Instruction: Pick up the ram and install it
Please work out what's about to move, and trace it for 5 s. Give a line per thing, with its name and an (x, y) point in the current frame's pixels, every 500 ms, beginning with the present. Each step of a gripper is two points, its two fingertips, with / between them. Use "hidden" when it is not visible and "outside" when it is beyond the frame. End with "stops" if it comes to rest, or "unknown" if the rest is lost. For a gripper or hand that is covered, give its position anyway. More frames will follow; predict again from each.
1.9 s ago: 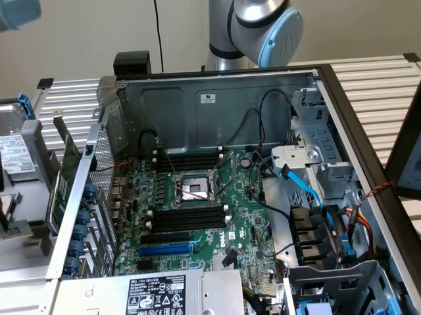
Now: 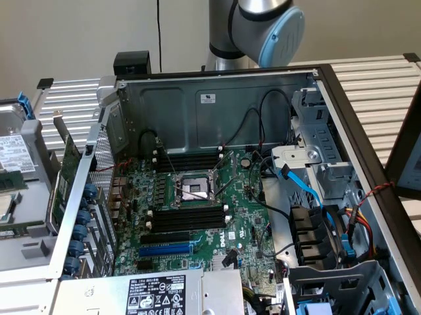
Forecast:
green RAM stick: (1, 182) (2, 167) (3, 151) (5, 135) (9, 116) (19, 105) (33, 99) (50, 97) (67, 96) (84, 95) (102, 94)
black two-finger gripper: outside (1, 164)/(3, 160) (5, 152)/(6, 148) (11, 135)/(12, 131) (18, 116)/(20, 113) (31, 103)/(33, 100) (47, 96)/(48, 93) (64, 94)/(66, 91) (82, 93)/(83, 89) (100, 92)/(101, 88) (118, 91)/(119, 88)

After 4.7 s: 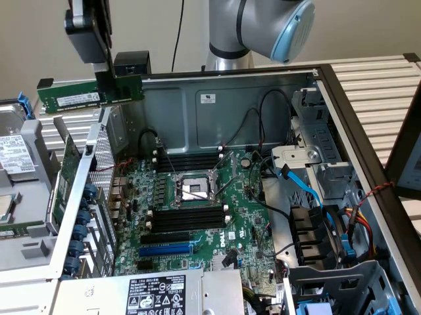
green RAM stick: (91, 94) (109, 94) (126, 93) (143, 93) (158, 93) (169, 94) (172, 93) (174, 92) (176, 92) stops
black two-finger gripper: (107, 91)/(109, 88) (125, 91)/(126, 87) (143, 90)/(143, 87) (160, 90)/(160, 87) (174, 90)/(175, 87) (185, 91)/(185, 88) (189, 91)/(189, 88) (190, 90)/(190, 87) stops

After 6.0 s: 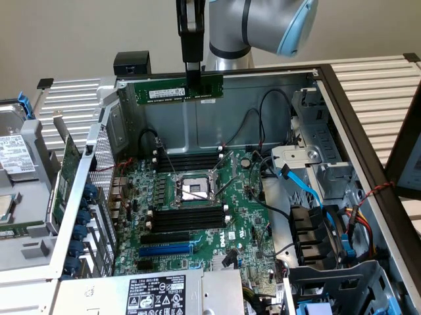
green RAM stick: (179, 89) (179, 90) (180, 95) (180, 97) (180, 98) (181, 104) (181, 110) (181, 116) (182, 122) (182, 127) (183, 133)
black two-finger gripper: (194, 87)/(194, 84) (194, 88)/(194, 85) (195, 93)/(195, 90) (195, 95)/(195, 92) (195, 97)/(195, 94) (195, 103)/(195, 99) (195, 108)/(195, 105) (195, 114)/(195, 111) (195, 120)/(195, 117) (195, 126)/(195, 123) (196, 132)/(196, 129)

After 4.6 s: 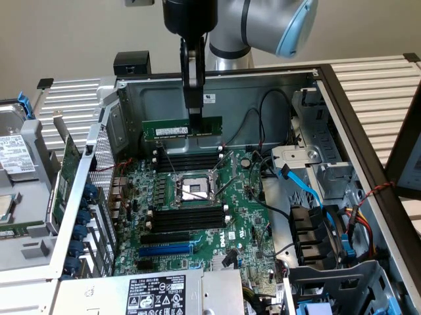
green RAM stick: (182, 129) (183, 134) (183, 141) (184, 147) (184, 154) (185, 160) (185, 165) (186, 170) (186, 176) (187, 182) (188, 187)
black two-finger gripper: (195, 127)/(195, 124) (196, 133)/(196, 130) (196, 140)/(196, 137) (196, 146)/(196, 143) (197, 153)/(197, 149) (198, 158)/(198, 155) (198, 164)/(198, 161) (199, 169)/(199, 166) (199, 175)/(199, 172) (200, 181)/(200, 178) (200, 186)/(200, 183)

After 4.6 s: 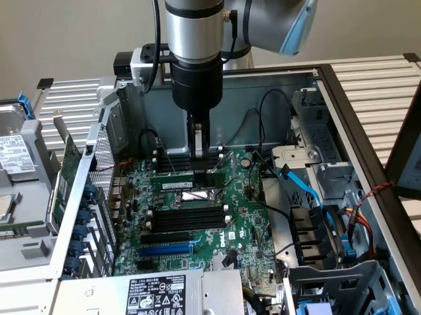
green RAM stick: (187, 183) (188, 188) (188, 191) (188, 194) (188, 196) (188, 198) (188, 200) (188, 202) (189, 204) stops
black two-finger gripper: (200, 182)/(200, 179) (200, 187)/(200, 184) (201, 191)/(201, 187) (201, 193)/(201, 190) (201, 195)/(201, 192) (201, 198)/(201, 194) (201, 200)/(201, 197) (201, 202)/(201, 199) (201, 204)/(201, 201) stops

